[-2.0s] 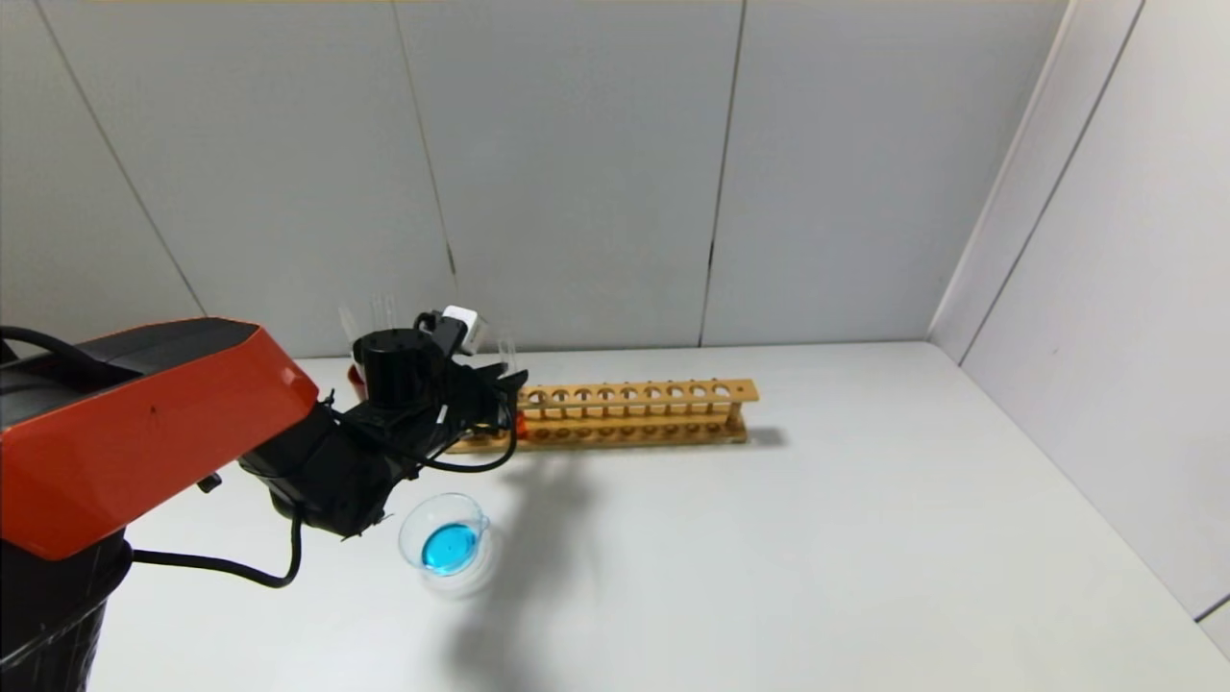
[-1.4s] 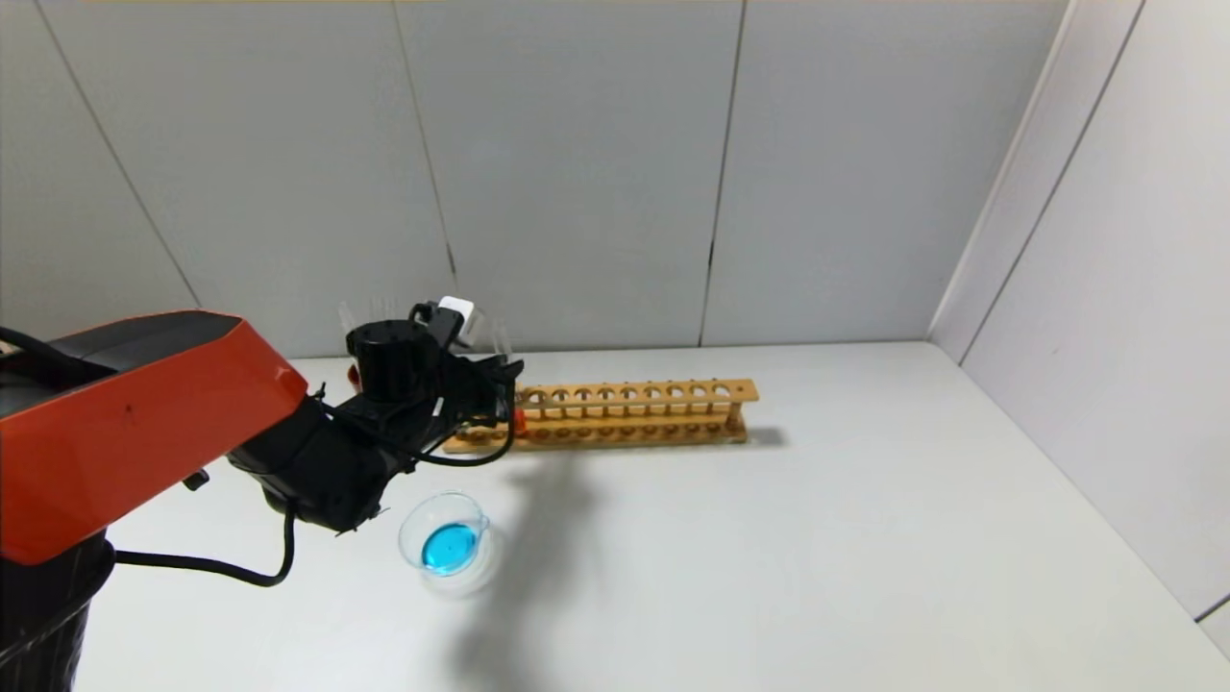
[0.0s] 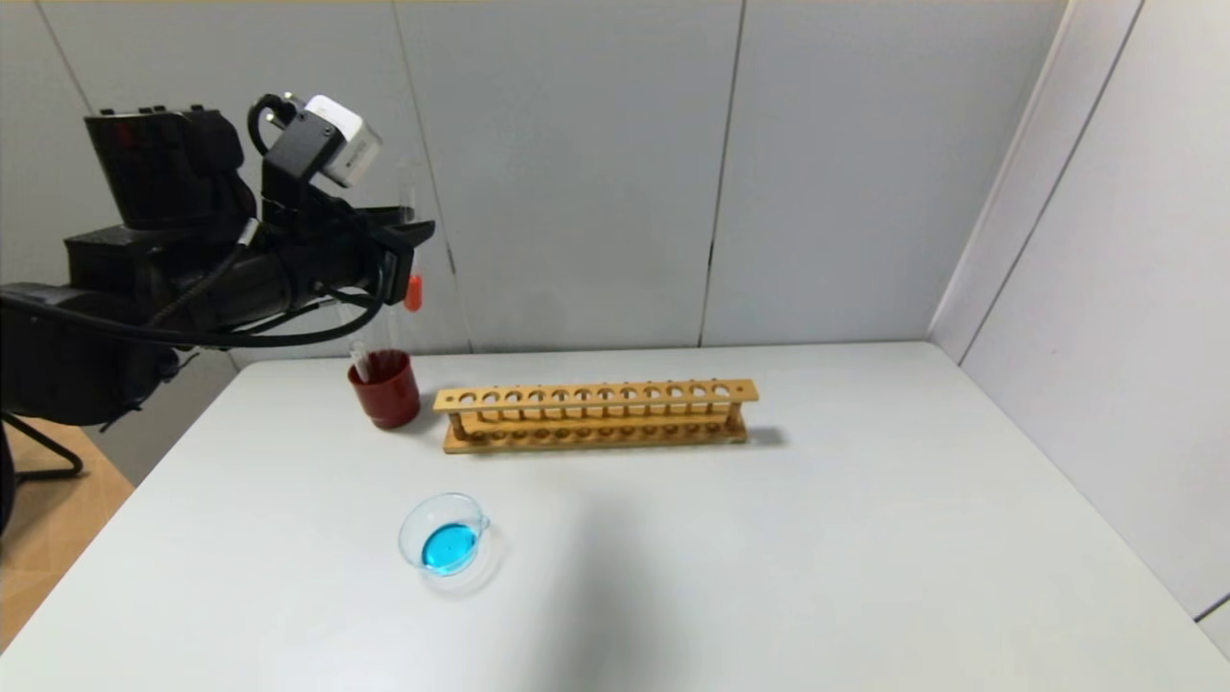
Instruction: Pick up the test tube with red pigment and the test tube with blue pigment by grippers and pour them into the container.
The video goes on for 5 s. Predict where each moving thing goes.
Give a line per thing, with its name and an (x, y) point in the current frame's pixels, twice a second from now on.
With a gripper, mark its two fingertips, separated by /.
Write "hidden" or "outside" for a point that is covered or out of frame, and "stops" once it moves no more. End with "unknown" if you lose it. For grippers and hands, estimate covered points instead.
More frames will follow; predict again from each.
glass test tube for red pigment: (409, 236) (381, 249) (352, 262) (338, 288) (327, 316) (323, 343) (323, 371) (322, 385) (321, 386) (327, 388) (337, 380)
robot's left gripper: (416, 224)/(429, 231) (357, 206)/(370, 214) (358, 249)/(371, 259) (372, 298)/(383, 309) (345, 306)/(354, 319) (341, 327)/(348, 341) (343, 361)/(348, 375) (329, 392)/(333, 406) (331, 378)/(334, 392) (343, 387)/(346, 401) (358, 379)/(360, 393)

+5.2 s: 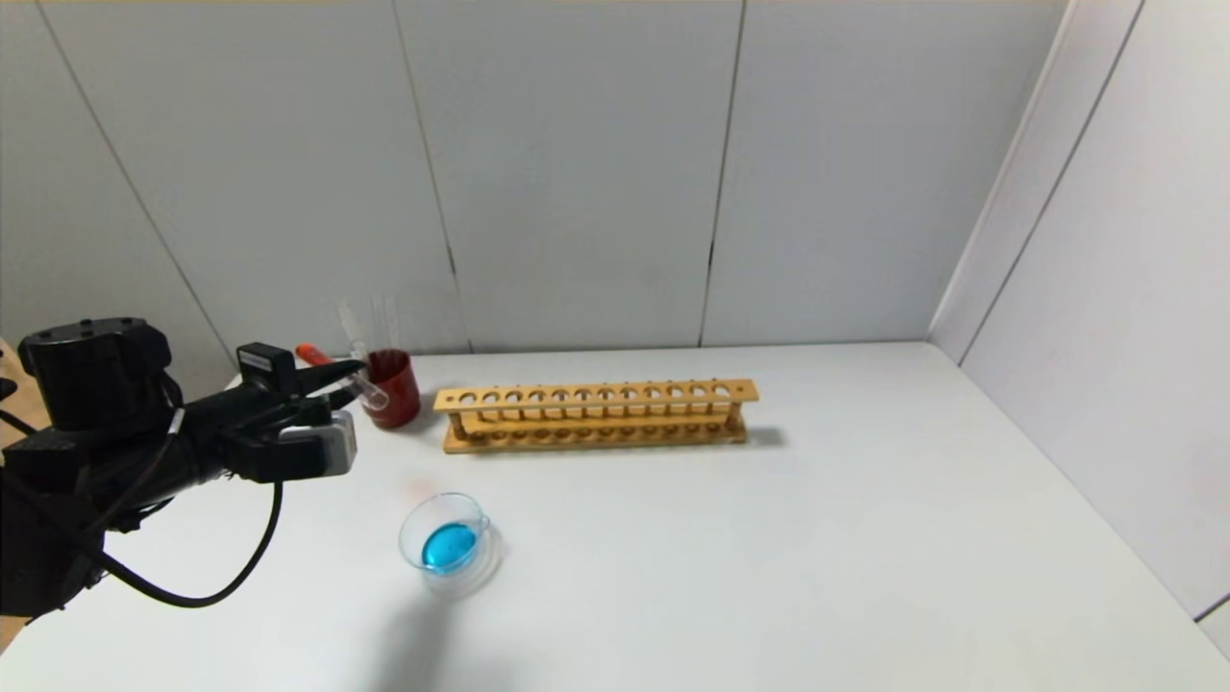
glass test tube for red pigment: (340, 375) (345, 380) (349, 381) (355, 386) (364, 391) (370, 396) (375, 400) stops
robot's left gripper: (360, 375)/(362, 388) (365, 382)/(367, 395) (368, 383)/(368, 395) (372, 388)/(372, 400) (380, 391)/(380, 403) (390, 397)/(389, 409) (393, 402)/(392, 414) stops

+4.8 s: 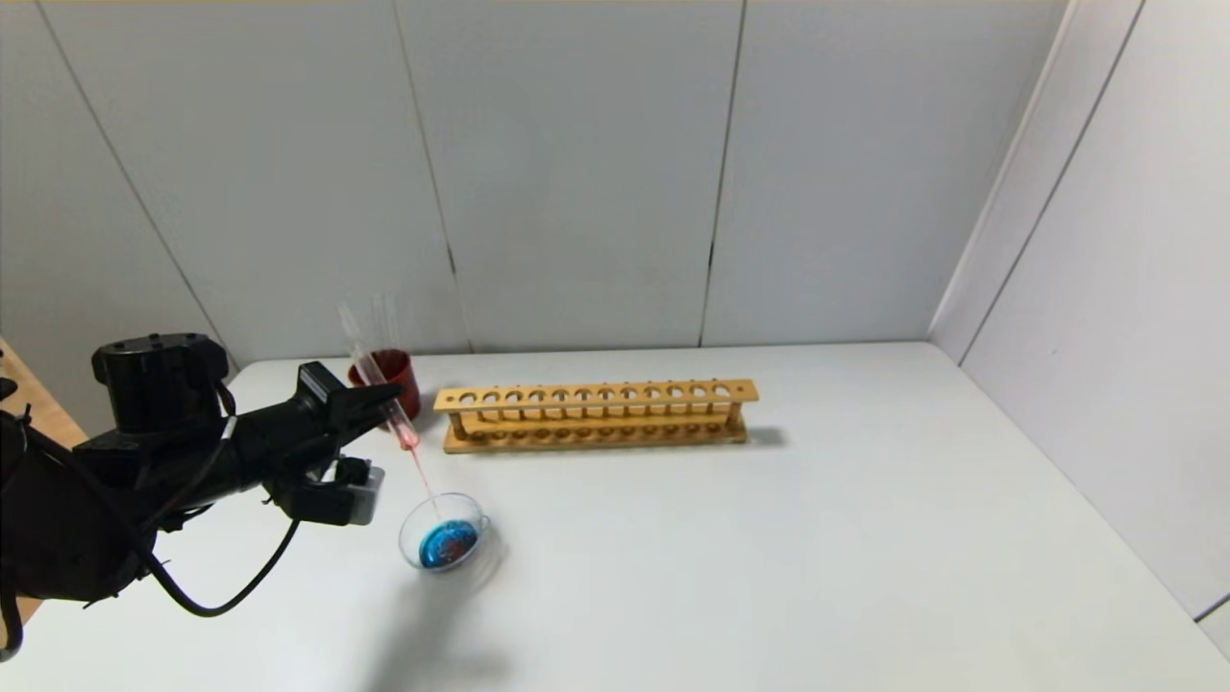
glass test tube for red pigment: (382, 396) (380, 390) (379, 379) (379, 371) (380, 363) (378, 352) (374, 339) (369, 326) (362, 319) (338, 314) (292, 276)
robot's left gripper: (400, 399)/(398, 410) (398, 394)/(396, 405) (397, 385)/(394, 395) (399, 383)/(397, 393) (401, 374)/(398, 384) (398, 366)/(395, 375) (395, 358)/(391, 366) (391, 343)/(387, 350) (385, 337)/(381, 343) (361, 327)/(357, 337) (292, 273)/(298, 287)

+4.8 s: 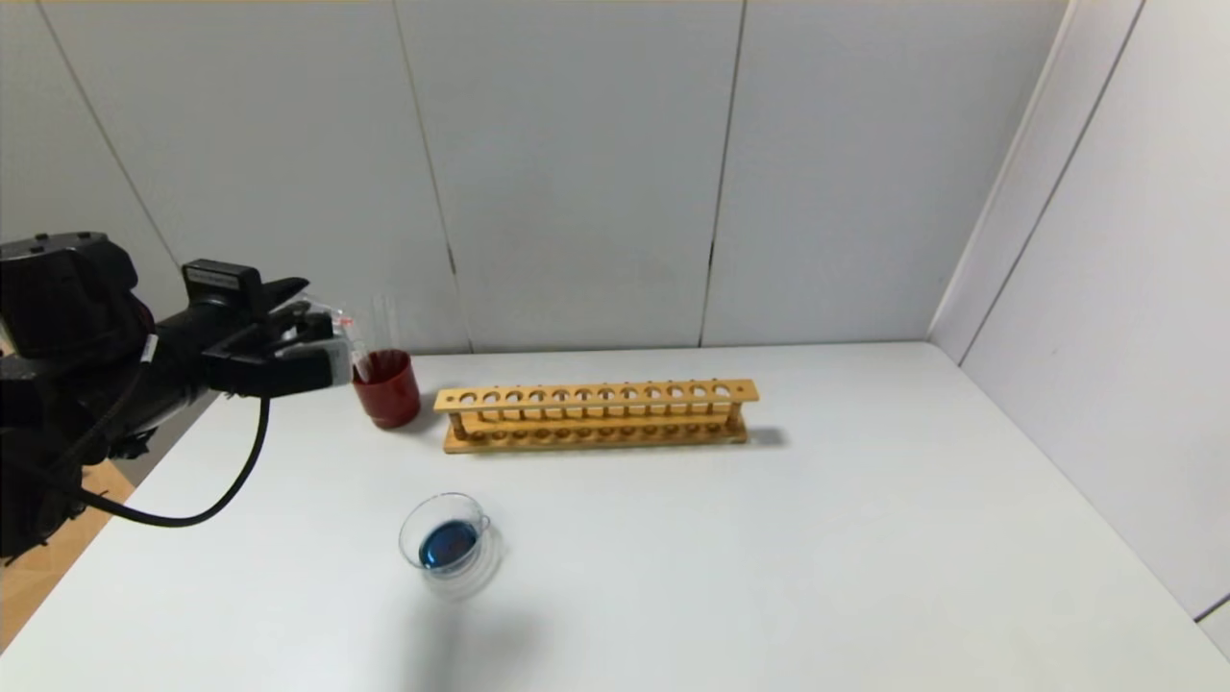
glass test tube for red pigment: (311, 308) (265, 237) (225, 273) (246, 282) (268, 291) (287, 301) (303, 313) (318, 323) (329, 329) (345, 351) (357, 371)
robot's left gripper: (311, 299)/(312, 312) (271, 226)/(285, 236) (231, 254)/(244, 255) (244, 266)/(254, 265) (268, 268)/(278, 266) (289, 291)/(297, 289) (302, 301)/(310, 300) (315, 303)/(324, 301) (324, 304)/(332, 302) (322, 304)/(335, 302) (305, 303)/(351, 296)

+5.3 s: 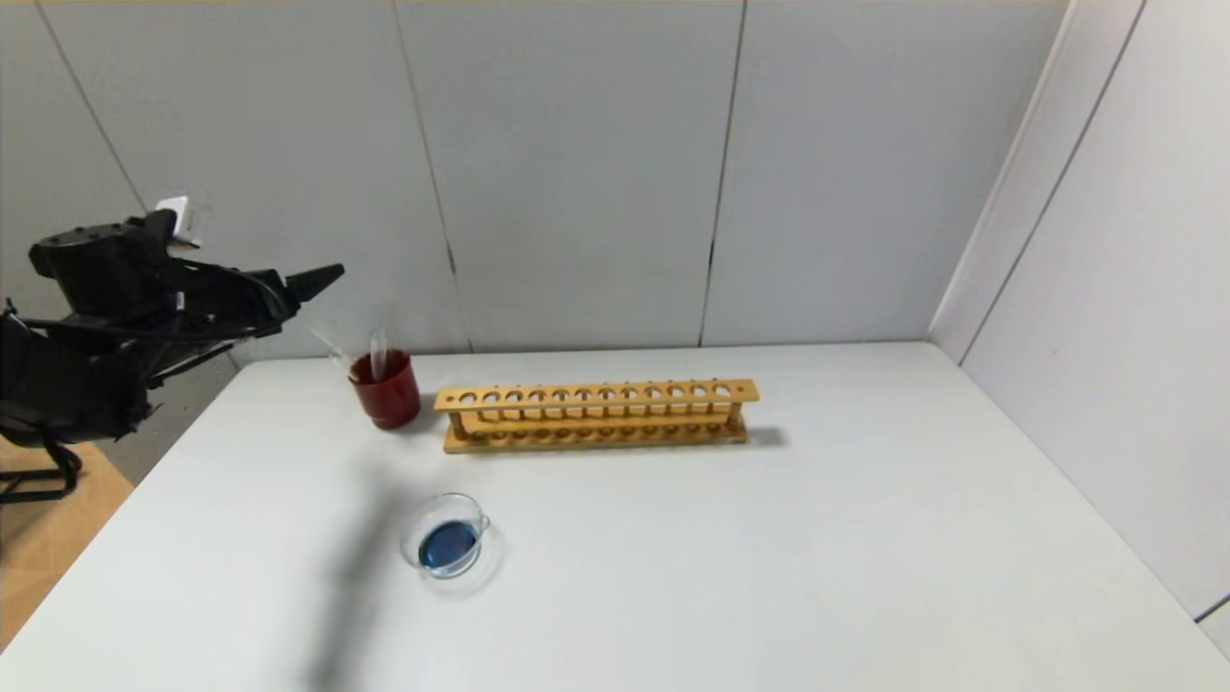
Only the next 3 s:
robot's left gripper: (286, 285)/(342, 277) (161, 213)/(241, 201) outside/(24, 325) outside outside outside outside

